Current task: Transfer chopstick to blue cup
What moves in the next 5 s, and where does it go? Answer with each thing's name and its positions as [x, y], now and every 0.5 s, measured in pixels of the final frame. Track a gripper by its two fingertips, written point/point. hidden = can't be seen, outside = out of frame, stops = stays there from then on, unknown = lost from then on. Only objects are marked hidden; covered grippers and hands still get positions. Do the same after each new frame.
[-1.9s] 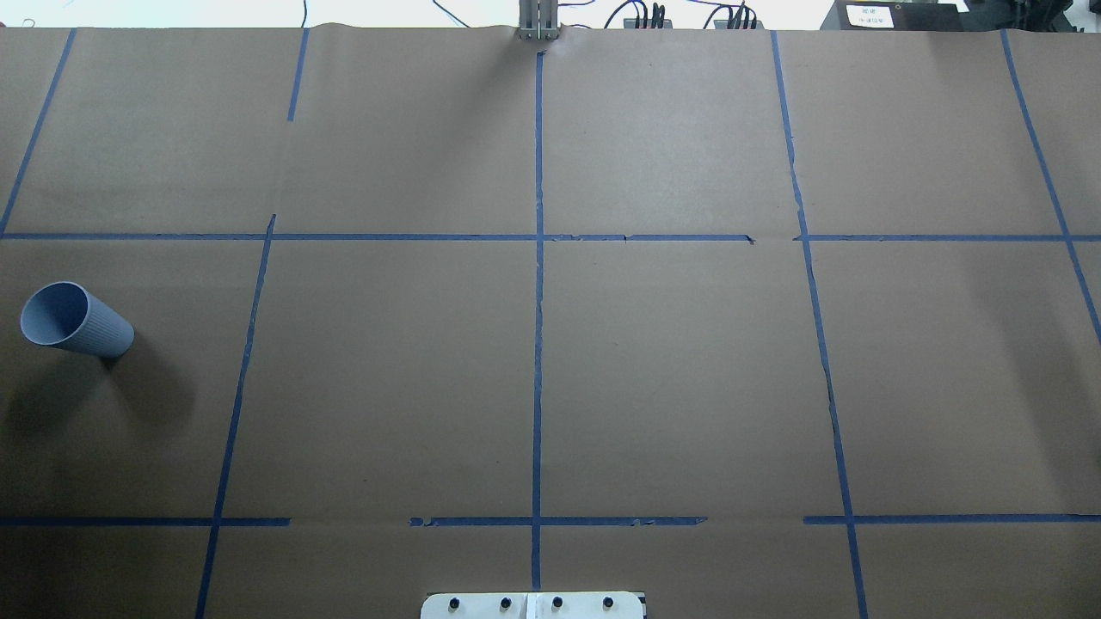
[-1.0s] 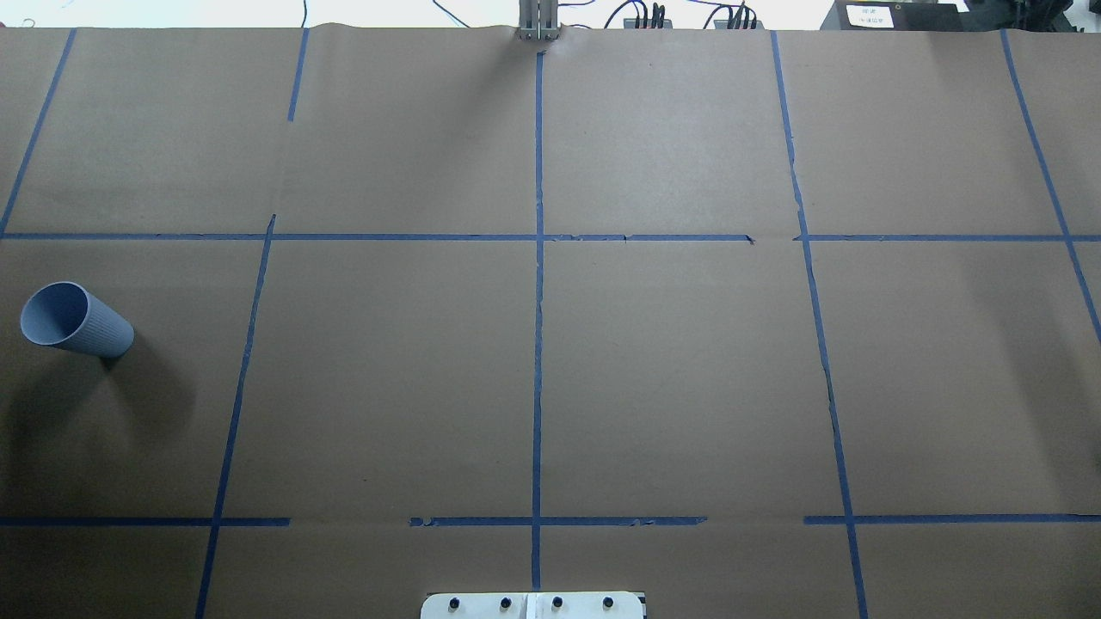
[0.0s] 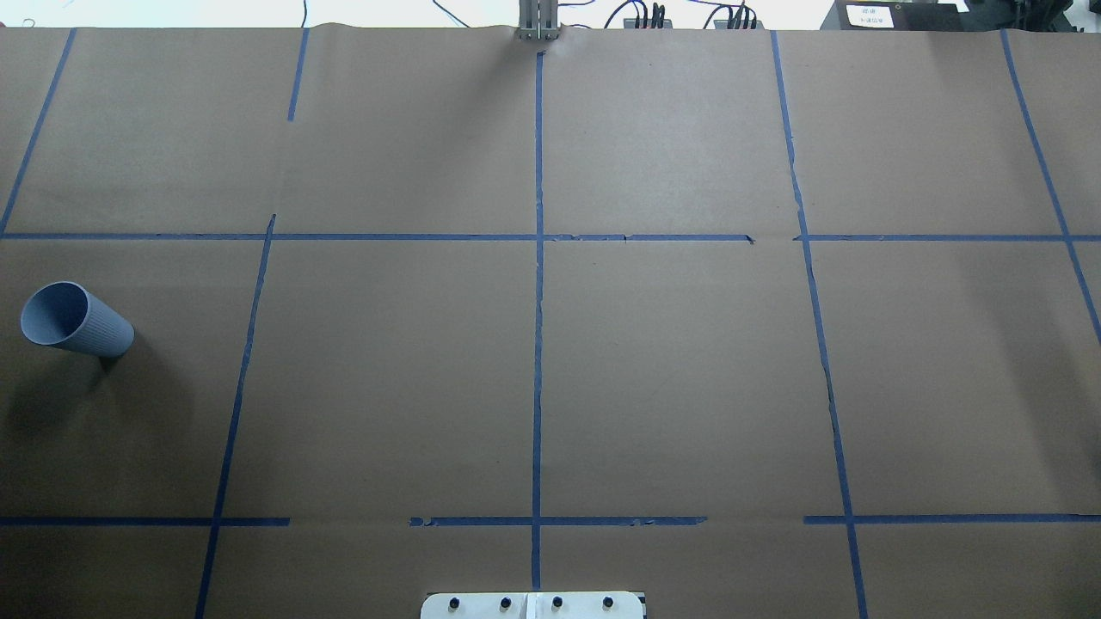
blue cup: [77, 320] [77, 320] [77, 320] [79, 320] [126, 314] [236, 300] [346, 285] [468, 287] [532, 304] [534, 314] [530, 313]
robot's left gripper: outside outside/[46, 277] [10, 314]/[72, 319] [38, 327]/[87, 329] [82, 324]/[85, 324] [140, 279]/[142, 279] [295, 272]/[297, 272] [450, 297]/[452, 297] [510, 315]/[512, 314] [509, 323]/[521, 321] [447, 301]/[506, 295]

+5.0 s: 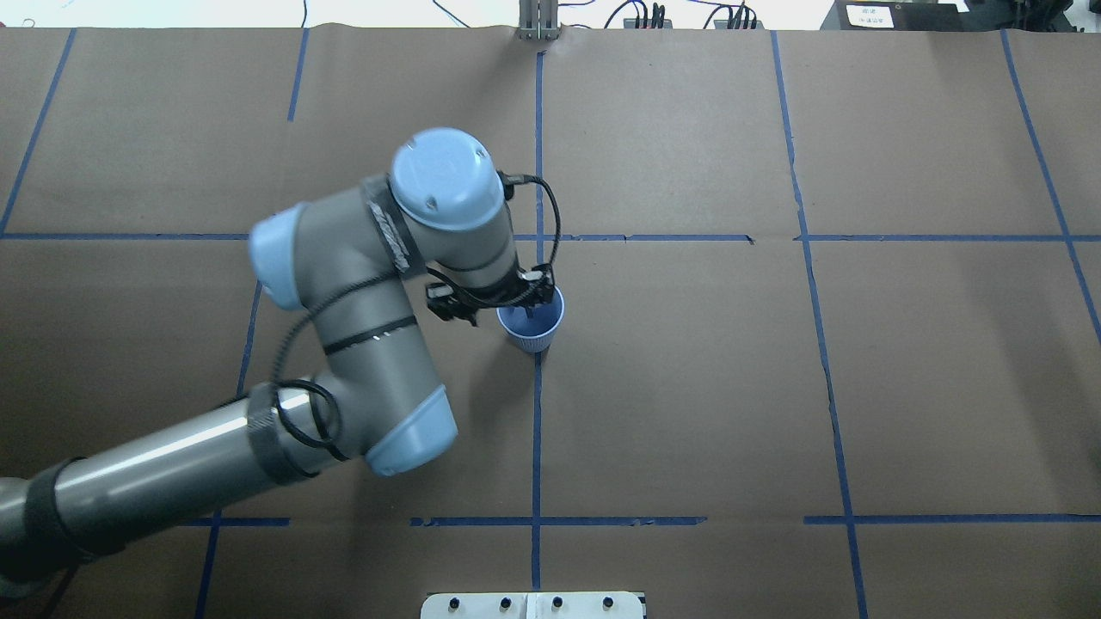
robot's left gripper: [457, 305]/[513, 298] [237, 235]/[308, 244] [101, 189]/[168, 208] [94, 188]/[161, 208] [96, 192]/[163, 211] [95, 193]/[162, 211] [96, 193]/[163, 211] [96, 195]/[163, 212] [89, 198]/[160, 210] outside/[67, 197] outside
robot's right gripper: outside outside outside outside outside outside outside outside outside outside [999, 118]/[1005, 119]

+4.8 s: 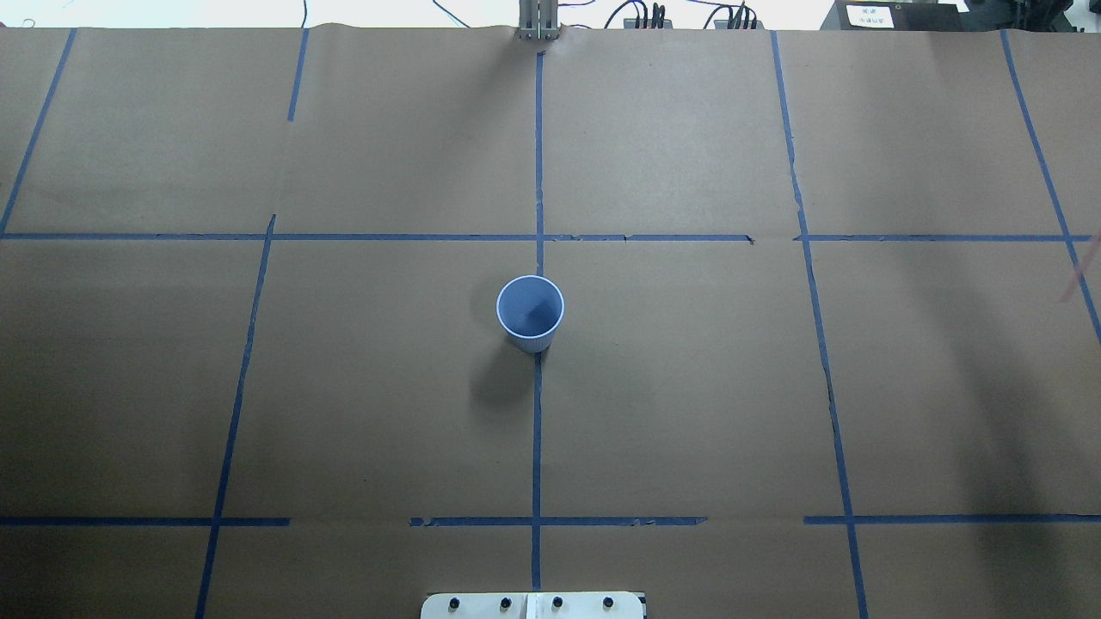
pink chopstick: [1084, 263] [866, 213] [692, 230] [587, 213] [539, 228] [540, 257] [545, 275] [536, 280] stops
robot's right gripper: [1074, 121]/[1081, 122] [874, 119]/[880, 120] [708, 146]/[715, 148] [597, 136]/[605, 138] [552, 151]/[560, 153] [550, 195]/[557, 196] [554, 211]/[560, 212] [544, 211]/[564, 215] [526, 192]/[591, 205] [618, 148]/[689, 158] [794, 140]/[861, 136]

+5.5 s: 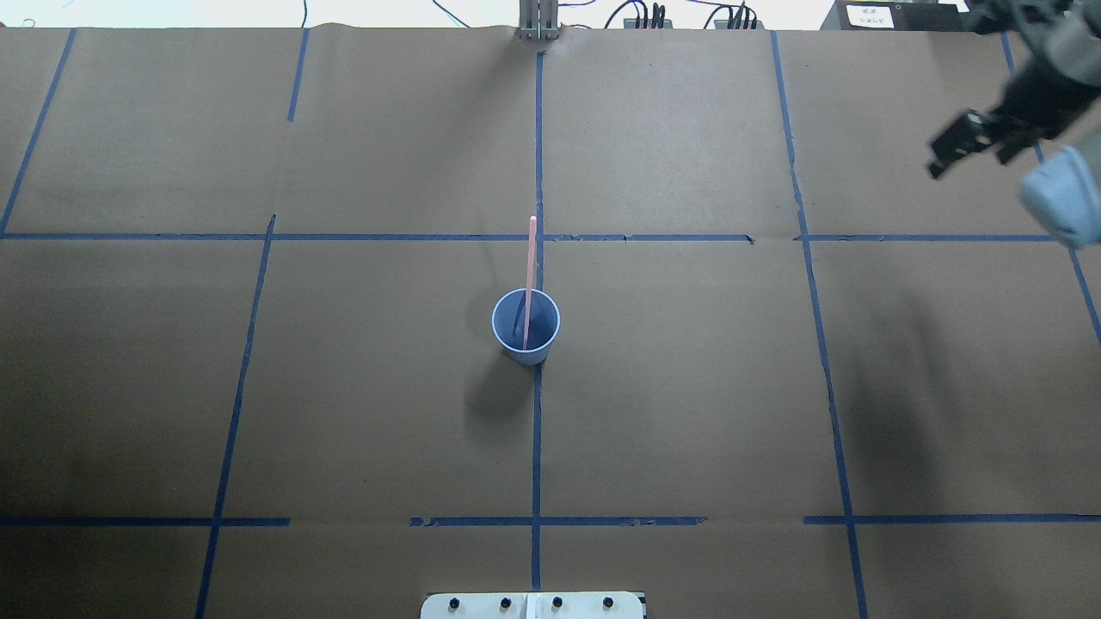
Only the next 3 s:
robot's right gripper: [1015, 205]/[1078, 189] outside outside outside stops

